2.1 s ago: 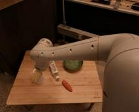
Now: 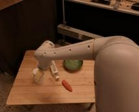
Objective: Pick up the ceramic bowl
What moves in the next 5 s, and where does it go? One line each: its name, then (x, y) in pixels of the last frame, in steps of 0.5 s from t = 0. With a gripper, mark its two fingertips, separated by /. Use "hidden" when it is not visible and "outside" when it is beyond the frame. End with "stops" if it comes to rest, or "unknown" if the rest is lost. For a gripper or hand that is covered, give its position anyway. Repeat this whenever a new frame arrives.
robot's right gripper: (37, 80)/(49, 64) (37, 80)/(49, 65) (38, 80)/(49, 66) (38, 80)/(49, 66) (38, 80)/(50, 66) (39, 80)/(50, 67) (39, 81)/(50, 67) (40, 78)/(52, 66) (47, 68)/(58, 58) (57, 59)/(70, 52) (68, 58)/(80, 55)

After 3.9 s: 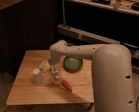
robot's right gripper: (45, 70)/(57, 59) (55, 60)/(67, 53) (67, 58)/(79, 54) (72, 59)/(84, 58) (74, 60)/(85, 60) (74, 57)/(85, 59) (75, 58)/(83, 59) (74, 57)/(85, 59) (75, 57)/(86, 58) stops

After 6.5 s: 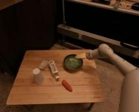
robot's right gripper: (76, 57)/(87, 58) (76, 57)/(86, 58) (77, 58)/(85, 58) (77, 58)/(83, 58) (79, 58)/(80, 58) (78, 56)/(79, 56) (76, 56)/(80, 56) (75, 56)/(84, 56) (76, 56)/(86, 56) (77, 56)/(86, 57) (76, 57)/(85, 58)

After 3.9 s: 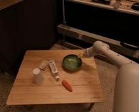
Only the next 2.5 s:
robot's right gripper: (76, 56)/(85, 56) (77, 56)/(87, 57) (76, 57)/(85, 58) (75, 58)/(83, 59) (73, 59)/(81, 60) (76, 59)/(79, 60)

